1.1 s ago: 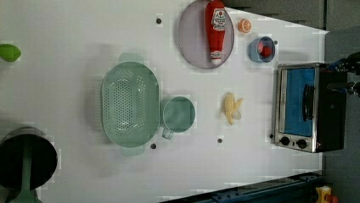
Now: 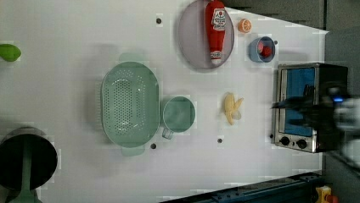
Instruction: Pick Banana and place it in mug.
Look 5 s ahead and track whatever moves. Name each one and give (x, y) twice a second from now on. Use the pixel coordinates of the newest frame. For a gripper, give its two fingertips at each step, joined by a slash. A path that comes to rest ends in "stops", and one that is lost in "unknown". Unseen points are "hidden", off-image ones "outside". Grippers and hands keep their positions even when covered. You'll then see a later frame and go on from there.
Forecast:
peeled toy banana: (232, 108) (232, 108) (232, 108) (232, 107) (248, 102) (295, 97) (297, 104) (274, 116) (217, 115) (197, 112) (203, 96)
black robot gripper: (272, 106)/(289, 122) (236, 114)/(253, 119) (224, 110)/(241, 113) (221, 112)/(228, 114) (236, 107)/(242, 110) (281, 104)/(287, 107) (281, 112)/(287, 115) (257, 125)/(263, 127) (203, 123)/(208, 126) (184, 119)/(191, 124) (182, 113)/(200, 123)

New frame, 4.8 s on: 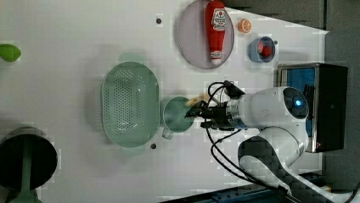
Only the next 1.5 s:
peeled toy banana: (200, 104) (207, 86) stops
black robot gripper: (184, 116)/(200, 124) (179, 108)/(200, 121) (218, 96)/(237, 114) (276, 84)/(292, 109)

